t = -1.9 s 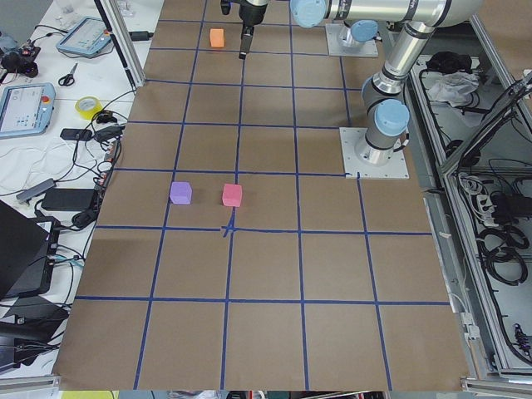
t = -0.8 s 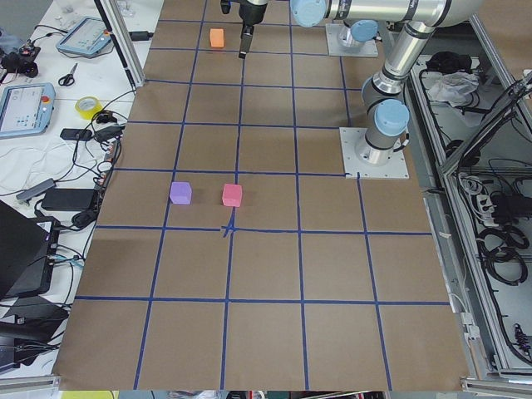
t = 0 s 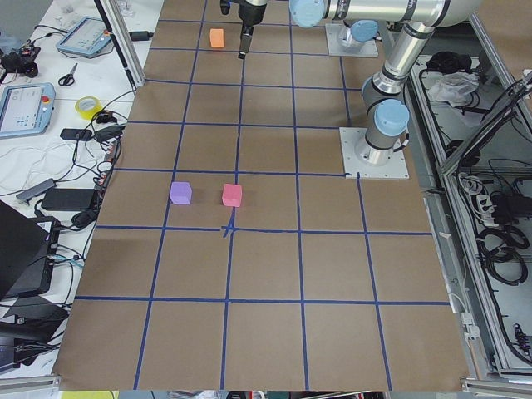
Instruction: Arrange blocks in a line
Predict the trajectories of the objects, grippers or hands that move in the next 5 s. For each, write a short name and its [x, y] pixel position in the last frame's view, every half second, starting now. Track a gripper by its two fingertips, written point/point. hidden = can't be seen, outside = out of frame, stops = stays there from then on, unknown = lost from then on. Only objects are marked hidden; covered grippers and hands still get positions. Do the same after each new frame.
orange block: [217, 37] [217, 37] [217, 37] [217, 37] [217, 37] [217, 37] [215, 36] [210, 34] [213, 56] [214, 77] [214, 86]
robot's right gripper: outside outside [229, 15]/[228, 3] [218, 31]/[218, 20] [216, 38]/[217, 27] [217, 43]/[218, 32] [217, 43]/[217, 36] [212, 40]/[212, 34] [214, 62]/[216, 55] [215, 87]/[217, 80] [216, 93]/[218, 86]

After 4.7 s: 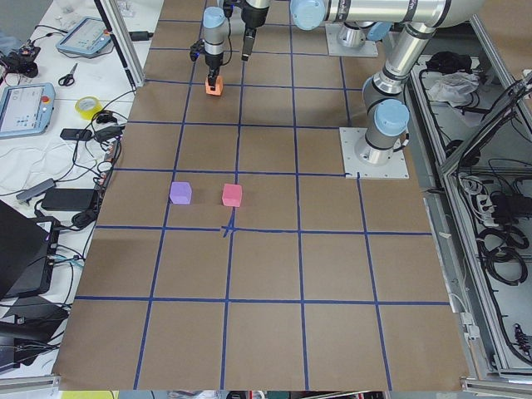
orange block: [214, 86] [214, 87] [214, 89] [214, 89] [214, 89] [214, 89] [214, 89] [214, 89] [214, 90] [213, 91] [206, 116]
robot's left gripper: [244, 61]/[246, 43] [244, 61]/[246, 43] [244, 60]/[246, 43] [244, 58]/[246, 40] [241, 60]/[240, 41] [228, 64]/[226, 45] [216, 69]/[216, 53] [212, 85]/[213, 69] [211, 95]/[213, 81] [208, 98]/[210, 89] [194, 114]/[194, 105]
robot's right gripper: [215, 91]/[218, 84] [216, 94]/[219, 85] [217, 88]/[220, 76] [215, 52]/[217, 40] [224, 12]/[222, 1] outside outside outside outside outside outside

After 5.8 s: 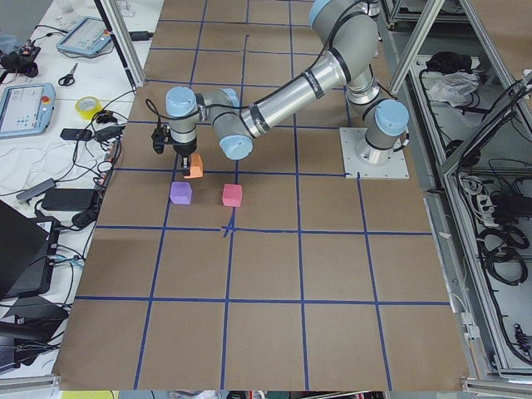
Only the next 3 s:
orange block: [193, 165] [198, 178] [203, 190] [205, 193] stops
robot's left gripper: [187, 175]/[188, 164] [194, 195]/[194, 183] [197, 198]/[197, 186] [199, 201]/[199, 189] [202, 203]/[202, 188] [201, 201]/[202, 180] [207, 144]/[210, 122]

